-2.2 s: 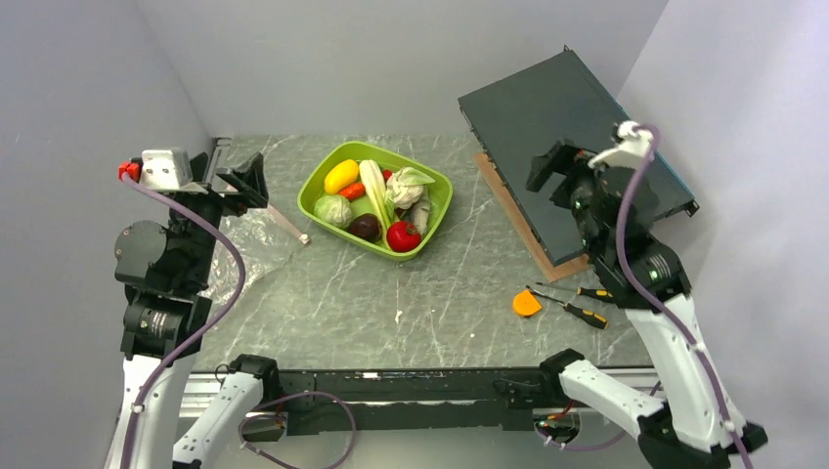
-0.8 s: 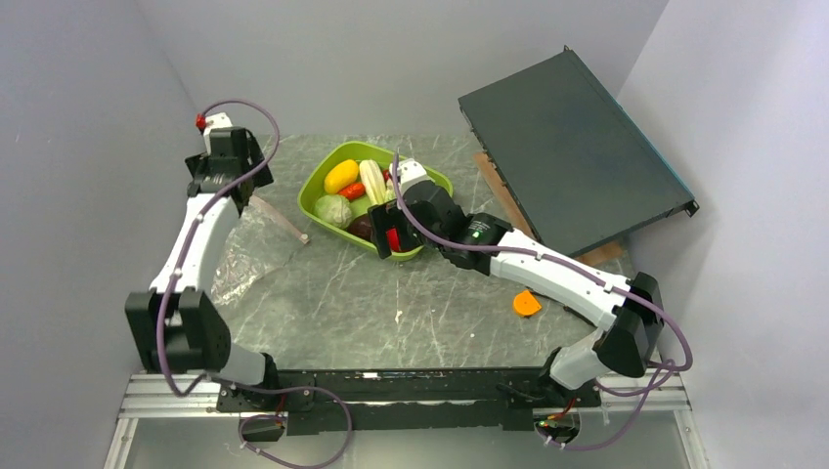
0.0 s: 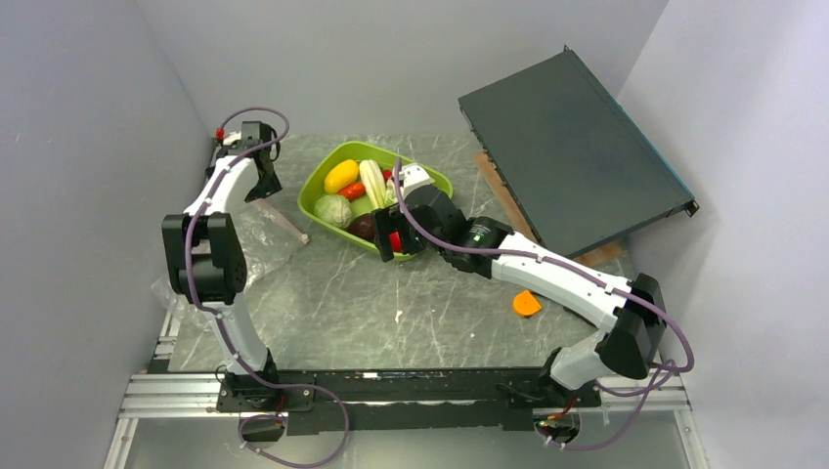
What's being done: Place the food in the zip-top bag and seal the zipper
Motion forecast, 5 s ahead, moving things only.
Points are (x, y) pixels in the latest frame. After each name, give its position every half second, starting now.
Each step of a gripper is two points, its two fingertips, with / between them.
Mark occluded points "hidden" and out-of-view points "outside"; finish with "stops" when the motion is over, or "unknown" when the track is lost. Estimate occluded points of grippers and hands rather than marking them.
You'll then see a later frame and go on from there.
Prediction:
clear zip-top bag: (236, 258) (235, 259) (227, 264) (224, 259) (224, 259) (242, 268) (264, 275) stops
robot's left gripper: (229, 210)/(261, 197) (232, 214)/(265, 202) (235, 218)/(255, 212) (239, 215)/(239, 215) (230, 209)/(230, 209) (260, 247)/(260, 247) (284, 255)/(284, 255) (291, 258)/(291, 258) (284, 257)/(298, 260) (284, 261)/(290, 262) (276, 261)/(276, 261)
robot's right gripper: (377, 242)/(413, 226) (377, 246)/(413, 230) (377, 248)/(412, 232) (376, 249)/(412, 233) (375, 250)/(411, 234) (355, 266)/(388, 253) (313, 284)/(345, 274) (304, 281)/(311, 279) (301, 283)/(301, 283) (302, 275)/(302, 275) (306, 274)/(312, 272)

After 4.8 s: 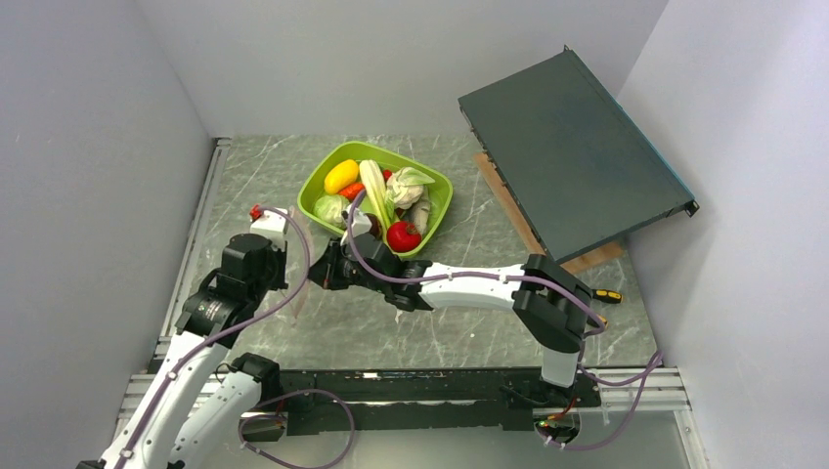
celery stalk: (378, 196) (378, 196) (378, 196) (378, 196) (378, 196) (378, 196) (378, 196) (379, 196) (377, 190) (374, 177) (378, 187)
white cauliflower: (407, 187) (407, 187) (407, 187) (407, 187) (407, 187) (407, 185) (408, 183) (411, 182) (413, 183) (400, 185) (385, 188)
robot's right gripper: (306, 273)/(306, 273) (307, 270)/(327, 260) (332, 238)/(370, 221) (368, 198)/(394, 191) (363, 196)/(378, 190) (367, 204)/(384, 196) (367, 203)/(390, 192) (384, 197)/(385, 197) (382, 190)/(383, 189) (368, 164)/(369, 164) (374, 140)/(376, 140)

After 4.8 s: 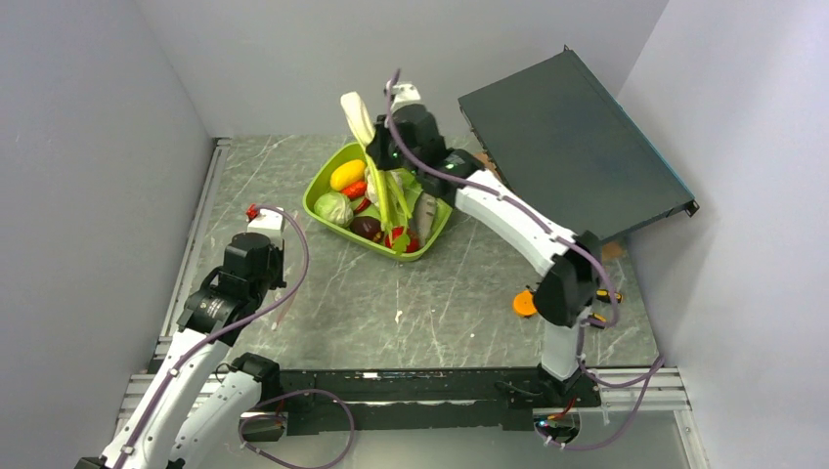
celery stalk: (377, 168) (382, 230) (383, 285) (367, 304) (346, 293) (325, 289) (319, 296) (320, 302) (323, 303) (328, 297) (326, 296)
robot's left gripper: (274, 261)/(274, 261) (273, 261)/(273, 261) (278, 263)/(278, 263) (281, 263)/(281, 263) (287, 259)/(287, 259) (292, 257)/(292, 257) stops
robot's right gripper: (372, 149)/(373, 149) (371, 201)/(372, 200) (365, 273)/(365, 272) (349, 291)/(349, 291) (319, 275)/(320, 275) (294, 267)/(302, 265) (304, 276)/(325, 268) (328, 314)/(351, 298) (326, 327)/(349, 309) (331, 315)/(352, 296) (342, 302)/(359, 284)

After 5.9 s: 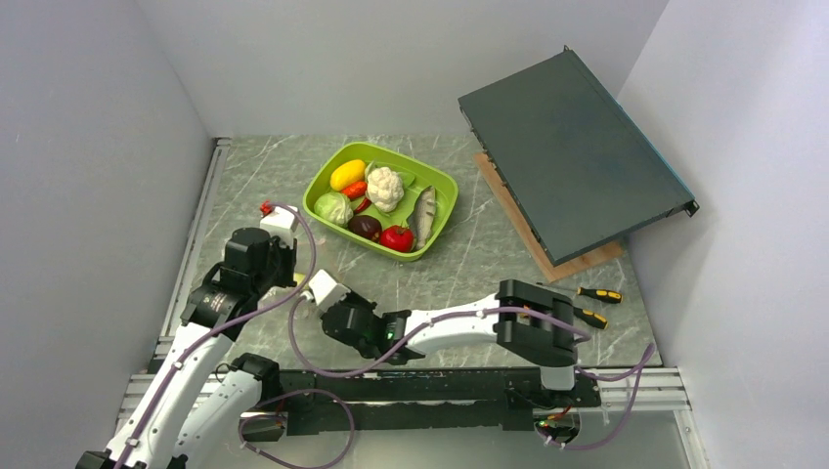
clear zip-top bag: (277, 277) (284, 276) (302, 272) (319, 271) (315, 270) (313, 272) (326, 289) (330, 291) (331, 290) (326, 283) (325, 279)
celery stalk: (324, 295) (324, 286) (327, 278) (333, 271) (322, 269) (313, 271) (316, 294) (319, 300) (322, 302) (319, 298) (317, 297)
robot's left gripper: (295, 260)/(295, 260) (301, 261)/(301, 261) (326, 271)/(326, 271) (322, 273)/(322, 273) (336, 281)/(336, 281) (337, 279)/(337, 279) (335, 282)/(335, 282) (335, 281)/(335, 281) (332, 284)/(332, 284) (309, 272)/(309, 272) (314, 266)/(314, 266)
robot's right gripper: (345, 294)/(346, 293) (340, 281)/(341, 281) (326, 278)/(327, 278) (339, 278)/(341, 279) (329, 269)/(331, 269) (317, 279)/(335, 277) (340, 287)/(364, 275) (371, 280)/(390, 273) (362, 279)/(362, 279) (324, 256)/(324, 256) (355, 264)/(355, 264)

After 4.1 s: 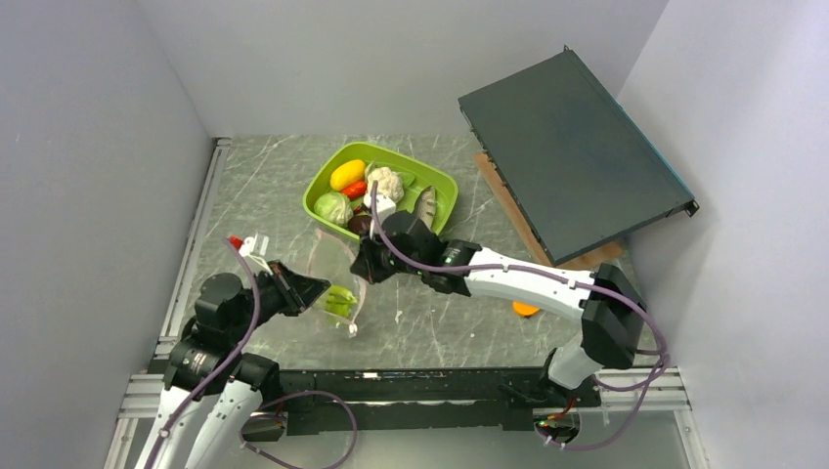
clear zip-top bag: (329, 286) (325, 282) (329, 279) (312, 278) (308, 278) (311, 277) (307, 276) (299, 275) stops
celery stalk: (323, 299) (318, 298) (320, 297) (299, 288) (291, 288) (293, 290) (289, 290) (282, 288) stops
robot's left gripper: (329, 282)/(329, 282) (309, 274)/(309, 274) (318, 267)/(318, 267) (290, 263)/(290, 263) (288, 260)/(288, 260) (295, 265)/(295, 265) (293, 261)/(293, 261) (279, 257)/(279, 257) stops
robot's right gripper: (352, 268)/(352, 268) (332, 266)/(332, 266) (359, 265)/(359, 265) (351, 274)/(352, 274) (346, 273)/(346, 272) (353, 281)/(360, 278) (365, 256)/(386, 248) (376, 214)/(413, 203) (384, 204)/(415, 196) (413, 205)/(443, 199) (420, 209)/(427, 208)

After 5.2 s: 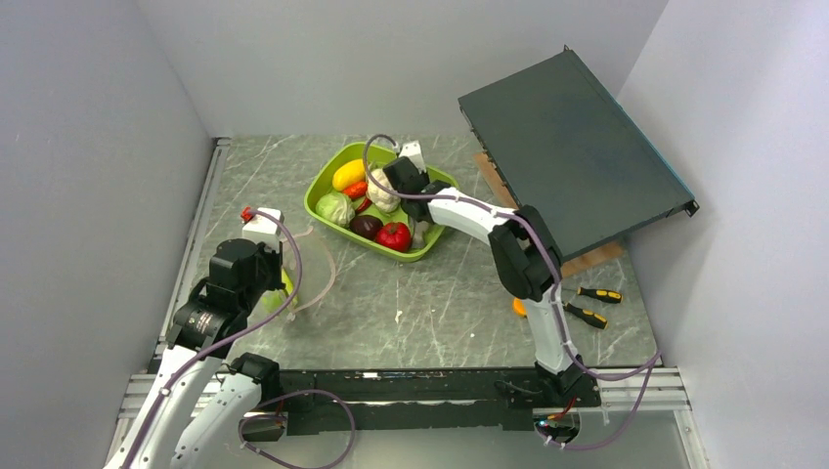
grey fish: (420, 215) (401, 241) (381, 268) (361, 294) (340, 292) (320, 288) (307, 285) (306, 297) stops
red tomato: (394, 237) (406, 226) (420, 215) (433, 203) stops
robot's right gripper: (421, 196)/(423, 195) (400, 170)/(408, 167) (365, 263)/(372, 254) (341, 291)/(347, 280) (325, 286)/(332, 275) (300, 283)/(309, 274) (290, 283)/(313, 262) (300, 289)/(325, 270) (314, 316)/(329, 295) (317, 307)/(333, 283) (315, 287)/(330, 269)

